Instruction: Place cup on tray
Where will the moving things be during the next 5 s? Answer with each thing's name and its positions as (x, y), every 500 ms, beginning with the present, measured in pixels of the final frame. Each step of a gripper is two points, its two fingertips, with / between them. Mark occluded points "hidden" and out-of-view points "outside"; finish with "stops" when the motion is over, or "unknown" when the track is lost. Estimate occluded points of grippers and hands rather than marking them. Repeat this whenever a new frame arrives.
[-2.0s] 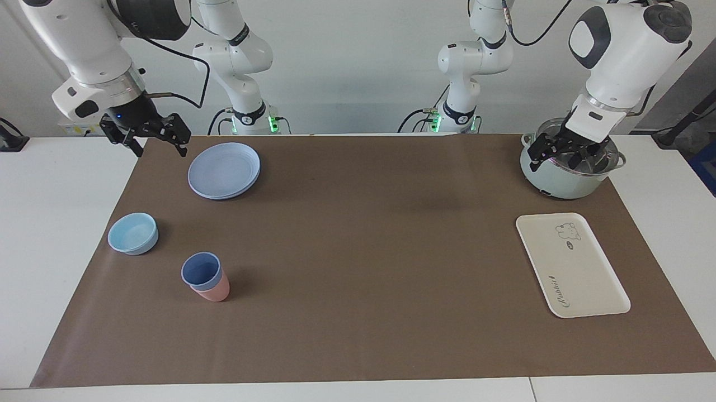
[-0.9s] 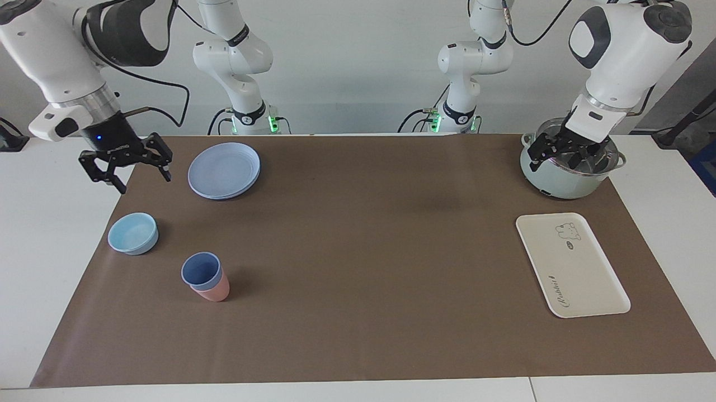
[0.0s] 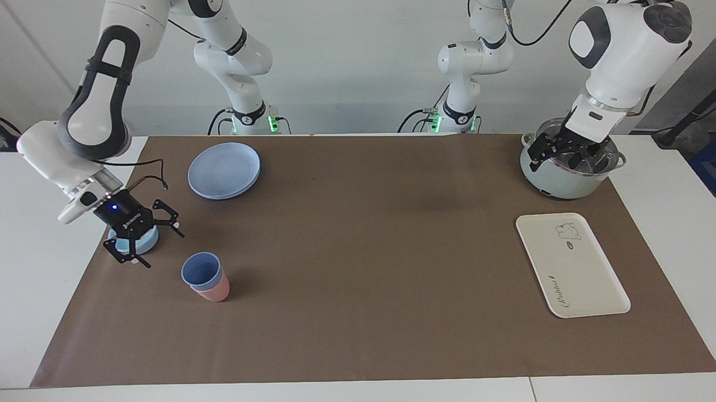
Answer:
blue cup: (205, 275) (205, 275) (206, 275) (209, 275) (210, 275) (212, 275) (217, 260) (226, 237) (261, 215) (300, 191) (322, 180)
pink cup: (208, 281) (208, 281) (210, 282) (213, 283) (215, 283) (216, 283) (219, 268) (223, 242) (254, 218) (293, 193) (307, 185)
robot's right gripper: (152, 267)/(183, 239) (175, 286)/(202, 259) (188, 293)/(216, 266) (199, 294)/(225, 267) (207, 297)/(234, 270) (210, 297)/(233, 273) (214, 288)/(238, 264) (209, 259)/(233, 234) (246, 238)/(265, 212) (279, 212)/(296, 186) (308, 200)/(324, 176)

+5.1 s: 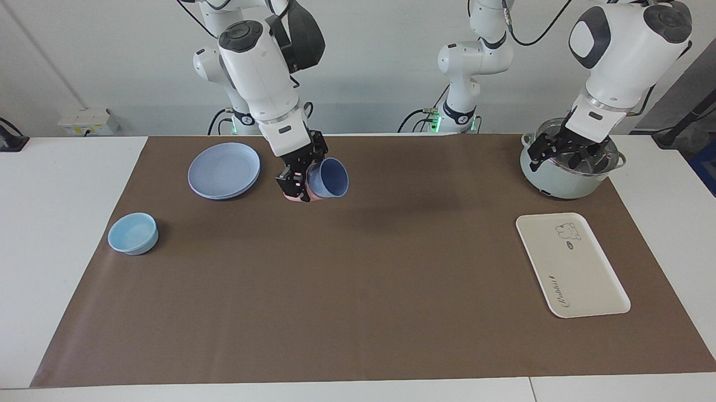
blue cup: (324, 180) (333, 179) (333, 180) (333, 180) (333, 180) (333, 180) (333, 180) (339, 181) (386, 195) (493, 224) (576, 235)
pink cup: (308, 185) (314, 187) (314, 188) (314, 188) (314, 188) (314, 188) (314, 188) (313, 188) (311, 190) (278, 208) (230, 242)
robot's left gripper: (536, 168)/(571, 165) (536, 168)/(571, 165) (531, 165)/(566, 163) (492, 164)/(526, 167) (410, 183)/(432, 187) (360, 194)/(377, 195) (343, 185)/(352, 186) (351, 186)/(352, 186) (399, 192)/(400, 192) (513, 227)/(515, 227) (620, 225)/(621, 225)
robot's right gripper: (310, 200)/(325, 176) (319, 199)/(332, 175) (319, 201)/(333, 177) (319, 201)/(333, 177) (319, 201)/(333, 177) (319, 201)/(333, 178) (318, 202)/(333, 178) (318, 202)/(332, 179) (318, 204)/(333, 180) (277, 224)/(299, 198) (210, 261)/(237, 234)

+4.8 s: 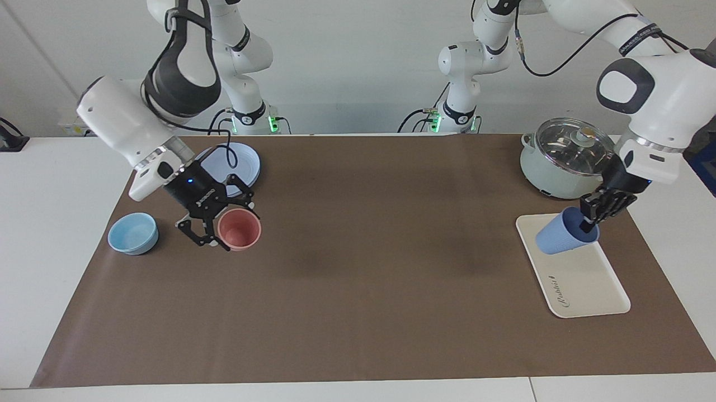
blue cup: (566, 232) (591, 239) (601, 247) (595, 252) stops
pink cup: (237, 229) (221, 262) (209, 281) stops
robot's left gripper: (585, 229)/(587, 228) (631, 231)/(632, 231) (617, 245)/(619, 244) (605, 250)/(622, 246) (606, 240)/(635, 235) (585, 204)/(623, 204) (550, 185)/(591, 183) (520, 164)/(560, 163) (512, 172)/(550, 173) (515, 168)/(552, 169) (530, 155)/(569, 154)
robot's right gripper: (231, 249)/(258, 222) (204, 283)/(232, 257) (200, 300)/(226, 275) (198, 295)/(223, 272) (199, 296)/(225, 274) (205, 294)/(230, 272) (198, 294)/(228, 268) (182, 279)/(215, 252) (174, 250)/(206, 222) (163, 213)/(201, 193) (138, 173)/(180, 166)

